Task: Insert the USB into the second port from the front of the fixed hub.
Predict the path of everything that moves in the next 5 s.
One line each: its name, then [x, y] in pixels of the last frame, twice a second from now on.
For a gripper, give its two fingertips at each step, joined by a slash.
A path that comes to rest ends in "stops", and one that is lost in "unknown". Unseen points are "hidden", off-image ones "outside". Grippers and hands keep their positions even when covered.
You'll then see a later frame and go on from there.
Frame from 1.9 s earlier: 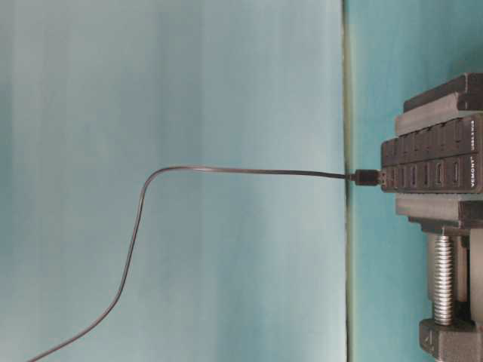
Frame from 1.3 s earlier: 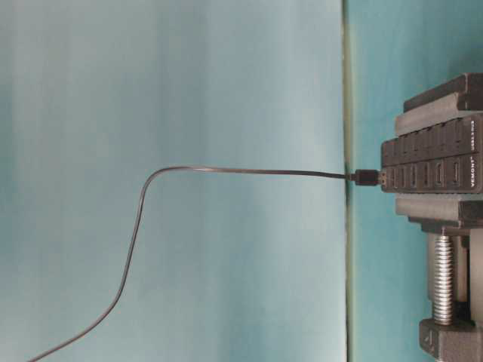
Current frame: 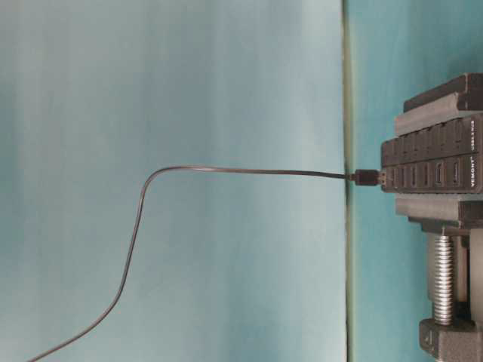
robot's right gripper: outside [235, 37]/[235, 37] [272, 91]/[271, 91] [296, 132]/[294, 132] [318, 146]/[316, 146] [334, 152]/[332, 152] [336, 161]/[334, 161] [341, 162]/[326, 162] [344, 170]/[314, 169] [367, 186]/[335, 183] [368, 186]/[338, 183]

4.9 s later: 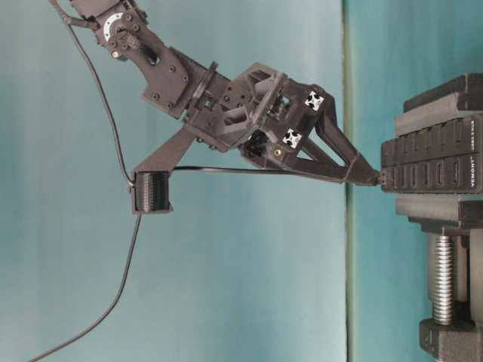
black USB plug with cable: [368, 177] [368, 177] [368, 176] [364, 177] [329, 179] [334, 177] [340, 175] [349, 175] [366, 176] [378, 179] [389, 179]
robot's right gripper: [369, 186]/[337, 183] [367, 184]/[351, 183] [355, 186]/[351, 185] [350, 187]/[347, 187] [314, 192]/[311, 191] [317, 196]/[315, 196] [320, 190]/[317, 190] [326, 192]/[323, 192] [342, 192]/[339, 192] [355, 200]/[351, 200] [371, 195]/[367, 195]

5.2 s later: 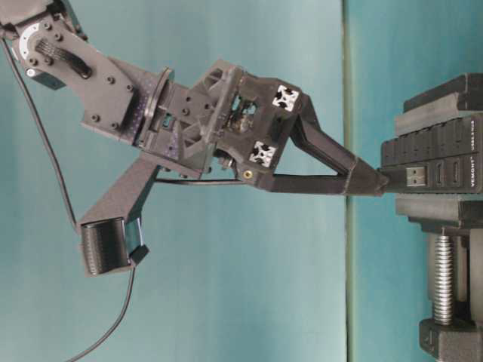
black USB plug with cable: [395, 178] [402, 175] [410, 173] [412, 174] [415, 175] [418, 176] [420, 175] [421, 174] stops
robot's right gripper: [374, 196]/[370, 196] [383, 193]/[378, 193] [392, 190]/[388, 190] [395, 194]/[391, 194] [396, 201]/[391, 200] [408, 185]/[404, 185] [411, 184]/[406, 184] [413, 182]/[408, 182] [414, 185]/[409, 185] [422, 179]/[417, 179] [424, 168]/[419, 169]

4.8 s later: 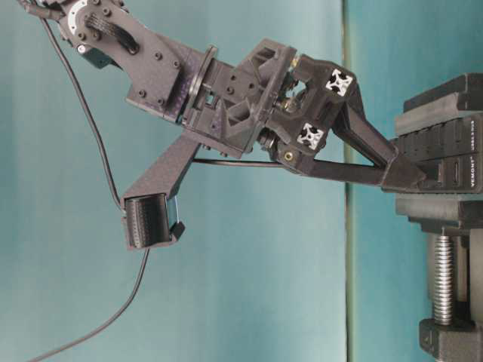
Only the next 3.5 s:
robot's right gripper: [424, 168]/[419, 168] [426, 170]/[421, 170] [425, 182]/[420, 181] [430, 178]/[417, 178] [408, 185]/[371, 184] [401, 177]/[366, 177] [380, 133]/[349, 141] [351, 111]/[325, 123]

